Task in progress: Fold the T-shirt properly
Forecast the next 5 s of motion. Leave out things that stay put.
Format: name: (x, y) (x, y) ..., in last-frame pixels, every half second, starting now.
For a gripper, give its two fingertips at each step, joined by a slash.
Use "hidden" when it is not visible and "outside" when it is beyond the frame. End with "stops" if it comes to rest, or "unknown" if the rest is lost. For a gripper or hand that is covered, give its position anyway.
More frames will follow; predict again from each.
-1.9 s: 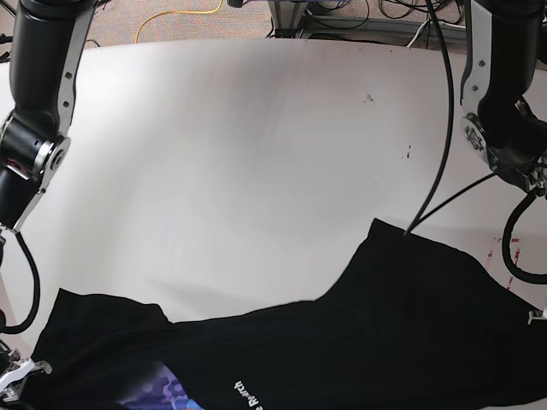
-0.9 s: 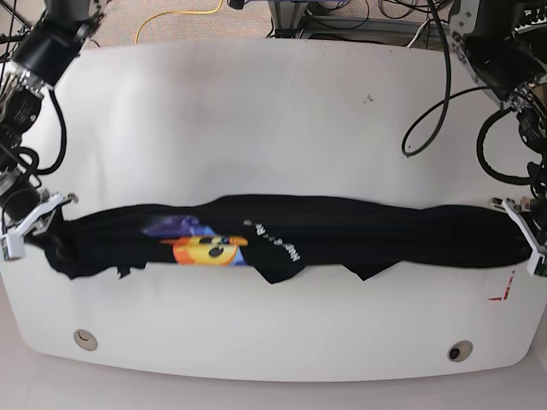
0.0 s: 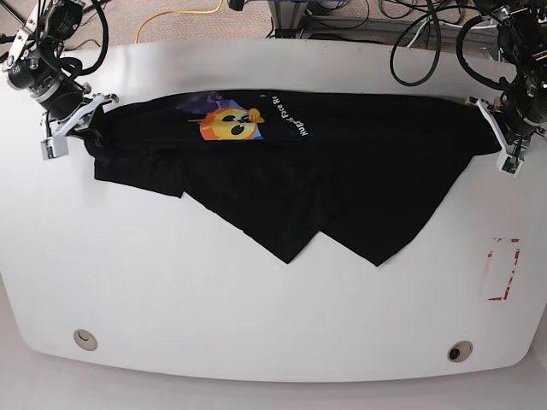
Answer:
black printed T-shirt: (298, 159) (297, 143) (303, 126) (311, 122) (315, 120) (315, 120) (315, 120) (315, 120) (315, 120) (315, 120) (311, 124)
robot's left gripper: (494, 147)/(492, 147) (490, 113)/(489, 113) (494, 88)/(493, 87) (499, 88)/(498, 88) (507, 92)/(506, 92) (507, 96)/(506, 95) (506, 96)/(505, 95) (506, 96)/(505, 95) (507, 102)/(506, 101) (507, 105)/(506, 105) (507, 107)/(505, 107)
robot's right gripper: (109, 150)/(108, 150) (116, 115)/(115, 115) (135, 94)/(126, 96) (140, 96)/(98, 105) (165, 138)/(123, 152) (223, 151)/(184, 175) (248, 162)/(211, 189) (248, 176)/(221, 193) (262, 174)/(236, 192) (263, 175)/(255, 181) (241, 184)/(240, 185)

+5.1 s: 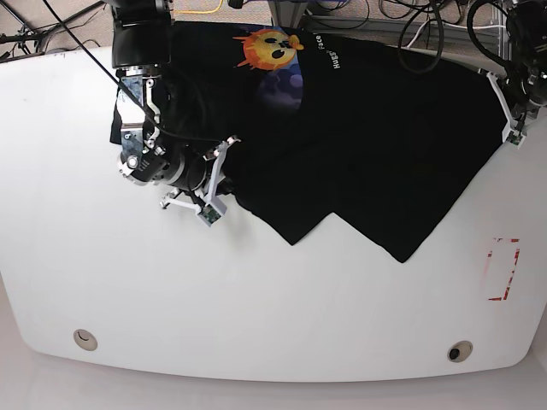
black printed T-shirt: (310, 125) (303, 150) (278, 214) (288, 294) (291, 346) (273, 327) (253, 267) (256, 219) (266, 212) (282, 230) (314, 296)
robot's left gripper: (506, 115)/(505, 114) (485, 163)/(484, 163) (486, 264)/(485, 264) (510, 374)/(509, 374) outside (475, 399)/(473, 398) (434, 245)/(432, 244) (434, 145)/(433, 144) (451, 159)/(449, 158) (468, 264)/(467, 263) (518, 376)/(516, 376)
robot's right gripper: (232, 191)/(231, 192) (188, 225)/(186, 226) (144, 298)/(142, 300) (94, 387)/(92, 388) outside (18, 349)/(16, 350) (72, 220)/(70, 221) (106, 150)/(104, 150) (107, 157)/(105, 158) (105, 234)/(103, 234) (100, 343)/(98, 344)

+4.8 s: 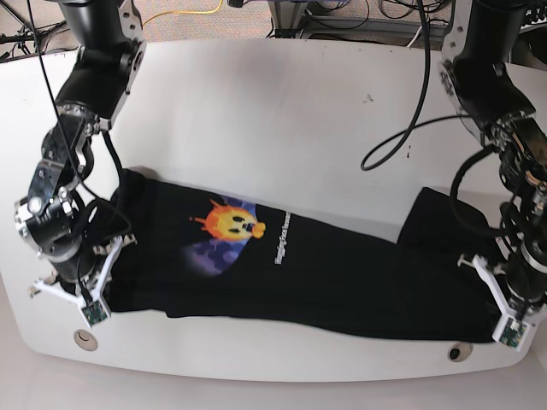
black printed T-shirt: (301, 267) (333, 340) (329, 359) (308, 320) (299, 259) (297, 209) (304, 190) (313, 183) (310, 187) stops
robot's left gripper: (491, 332)/(490, 331) outside outside (505, 404)/(504, 403) (472, 256)/(471, 255) (460, 160)/(459, 159) (465, 112)/(464, 111) (466, 127)/(465, 126) (467, 145)/(460, 139) (490, 173)/(465, 149) (519, 176)/(491, 156)
robot's right gripper: (102, 295)/(100, 295) outside outside (50, 327)/(47, 328) (100, 220)/(98, 221) (134, 151)/(132, 152) (142, 117)/(140, 118) (144, 119)/(143, 120) (145, 122)/(143, 123) (147, 122)/(146, 123) (151, 118)/(149, 119)

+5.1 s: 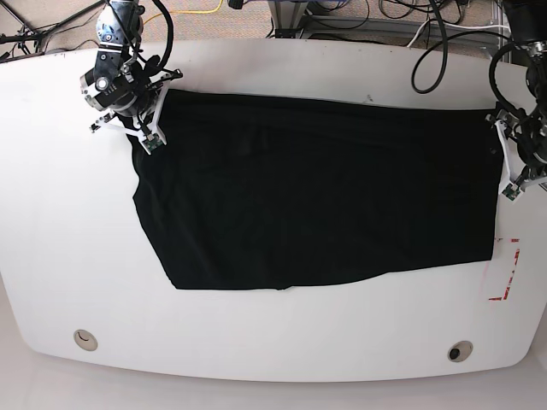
robot's left gripper: (518, 178)/(490, 156) (509, 184)/(484, 158) (517, 181)/(492, 157) (521, 128)/(494, 117) (505, 136)/(479, 126) (504, 138)/(478, 128) (503, 139)/(478, 130) (491, 138)/(474, 132) (481, 136)/(481, 136) (500, 157)/(500, 157) (511, 174)/(510, 173)
robot's right gripper: (150, 117)/(149, 118) (148, 116)/(146, 117) (156, 115)/(154, 116) (157, 116)/(155, 117) (157, 115)/(155, 116) (157, 115)/(156, 116) (163, 114)/(161, 115) (165, 115)/(164, 115) stops

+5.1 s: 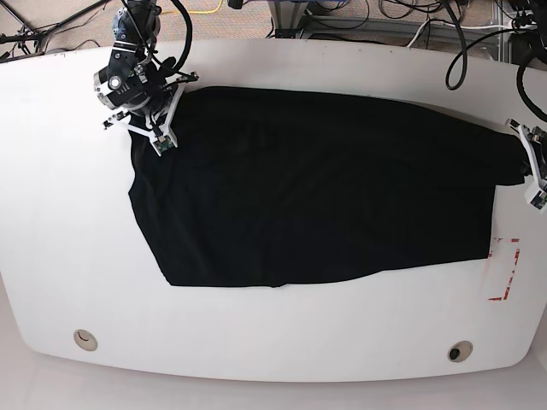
robot's left gripper: (518, 177)/(517, 177) (514, 176)/(514, 175) (511, 171)/(510, 170) (510, 171)/(509, 170) (502, 167)/(502, 167) (503, 167)/(502, 166) (503, 167)/(502, 166) (503, 168)/(502, 167) (492, 174)/(491, 174) (496, 183)/(496, 183) (503, 174)/(502, 174)
robot's right gripper: (166, 118)/(165, 119) (166, 120)/(164, 121) (172, 126)/(148, 135) (190, 144)/(149, 160) (202, 160)/(166, 176) (200, 158)/(174, 169) (200, 158)/(180, 166) (190, 162)/(189, 163) (185, 173)/(184, 173) (182, 193)/(181, 193) (175, 202)/(174, 203)

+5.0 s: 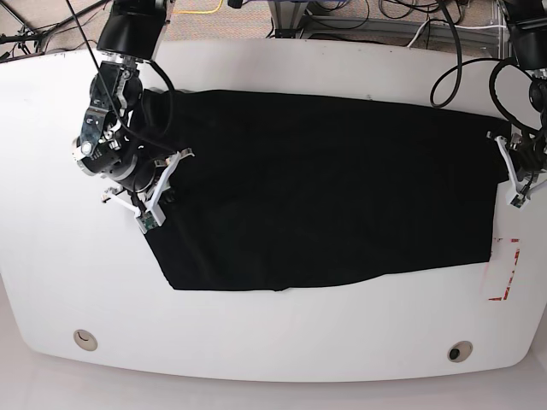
black printed T-shirt: (313, 188) (312, 191) (311, 196) stops
robot's left gripper: (503, 174)/(502, 174) (502, 178)/(502, 178) (503, 187)/(502, 186) (502, 186)/(485, 178) (516, 198)/(485, 184) outside/(520, 171) (532, 168)/(497, 158) (523, 171)/(487, 162) (517, 157)/(482, 149) (501, 157)/(472, 150) (486, 148)/(483, 148)
robot's right gripper: (175, 202)/(174, 203) (172, 212)/(171, 212) (165, 218)/(164, 218) (178, 208)/(144, 222) (150, 173)/(101, 185) (141, 128)/(103, 132) (148, 117)/(116, 120) (154, 119)/(122, 120) (157, 124)/(137, 126) (151, 124)/(148, 125) (147, 117)/(145, 118)

